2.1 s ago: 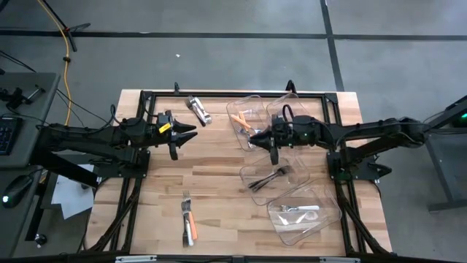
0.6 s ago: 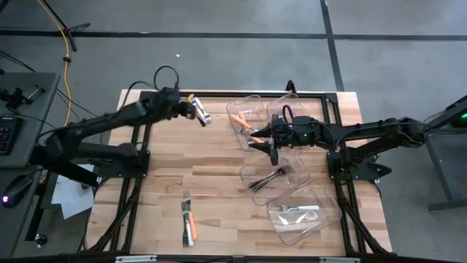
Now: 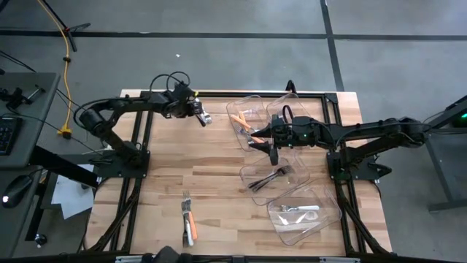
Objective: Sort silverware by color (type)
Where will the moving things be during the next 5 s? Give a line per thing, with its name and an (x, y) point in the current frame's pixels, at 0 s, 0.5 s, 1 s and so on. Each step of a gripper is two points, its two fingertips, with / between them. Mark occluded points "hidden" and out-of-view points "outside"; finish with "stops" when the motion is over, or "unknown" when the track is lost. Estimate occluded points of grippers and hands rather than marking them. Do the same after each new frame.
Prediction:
black fork: (196, 113) (196, 113) (195, 114) (188, 123) (184, 128) (195, 118) (189, 118) (201, 129) (201, 132) (204, 133) (220, 138)
robot's left gripper: (189, 113)/(193, 113) (193, 112)/(195, 111) (194, 113)/(196, 112) (189, 124)/(189, 124) (177, 137)/(177, 137) (190, 134)/(190, 134) (189, 115)/(189, 115) (203, 131)/(203, 131) (202, 133)/(202, 133) (203, 134)/(203, 134) (222, 139)/(222, 139)
robot's right gripper: (250, 144)/(251, 136) (250, 143)/(252, 135) (251, 143)/(252, 135) (251, 144)/(252, 135) (251, 144)/(252, 135) (250, 143)/(252, 135) (249, 139)/(250, 131) (248, 143)/(249, 135) (248, 143)/(249, 135) (248, 143)/(249, 135) (232, 148)/(233, 140)

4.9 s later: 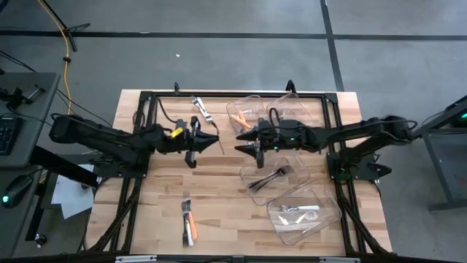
black fork: (218, 137) (228, 141) (229, 142) (244, 138) (259, 135) (265, 134) stops
robot's left gripper: (219, 138)/(219, 138) (228, 141)/(228, 141) (229, 141)/(229, 141) (223, 141)/(223, 144) (191, 135)/(190, 140) (185, 133)/(185, 137) stops
robot's right gripper: (236, 147)/(237, 139) (223, 153)/(223, 145) (223, 149)/(223, 148) (231, 148)/(231, 148) (256, 139)/(256, 138) (261, 136)/(261, 136) (261, 136)/(261, 136) stops

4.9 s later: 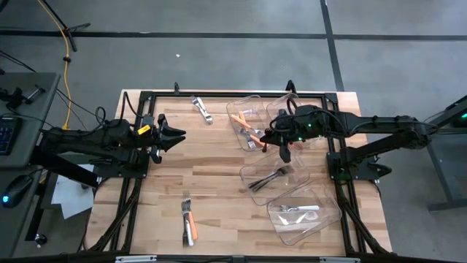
black fork: (265, 137) (268, 142) (276, 157) (272, 167) (268, 177) (266, 180) (265, 183) (266, 185) (268, 186) stops
robot's right gripper: (261, 140)/(261, 140) (260, 146)/(260, 146) (267, 162)/(267, 162) (268, 175)/(268, 175) (273, 180)/(273, 180) (272, 182)/(272, 182) (269, 183)/(269, 183) (266, 184)/(266, 184) (267, 185)/(266, 183) (267, 186)/(264, 179) (275, 185)/(272, 177)

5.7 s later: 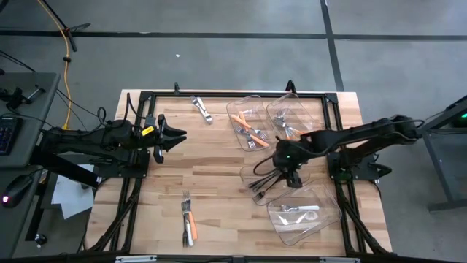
robot's left gripper: (187, 133)/(187, 137) (186, 130)/(186, 134) (186, 130)/(186, 134) (186, 130)/(186, 134) (186, 130)/(186, 134) (184, 125)/(184, 128) (200, 117)/(202, 118) (199, 101)/(202, 100) (198, 106)/(201, 105) stops
robot's right gripper: (279, 179)/(278, 170) (249, 153)/(249, 144) (244, 131)/(245, 122) (244, 131)/(245, 123) stops

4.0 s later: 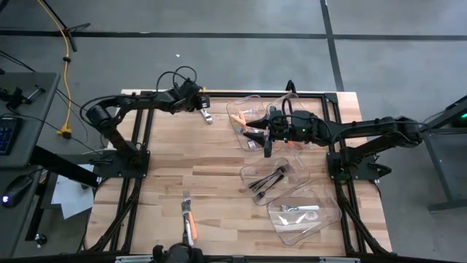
white-handled fork: (201, 110) (201, 110) (202, 110) (197, 115) (192, 120) stops
robot's left gripper: (198, 106)/(201, 105) (200, 107)/(201, 107) (200, 107)/(200, 107) (199, 112)/(199, 112) (188, 121)/(188, 121) (184, 113)/(184, 113) (183, 108)/(184, 108) (180, 108)/(186, 107) (182, 108)/(188, 107) (183, 117)/(190, 117) (186, 120)/(193, 119)

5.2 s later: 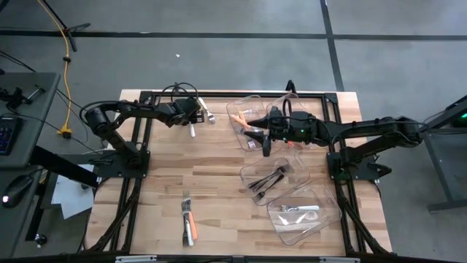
robot's left gripper: (185, 121)/(191, 121) (186, 123)/(186, 123) (186, 122)/(186, 122) (182, 106)/(182, 106) (181, 107)/(181, 107) (177, 112)/(182, 111) (176, 109)/(182, 107) (176, 109)/(182, 106) (176, 110)/(182, 108) (178, 111)/(181, 110) (180, 111)/(180, 111)

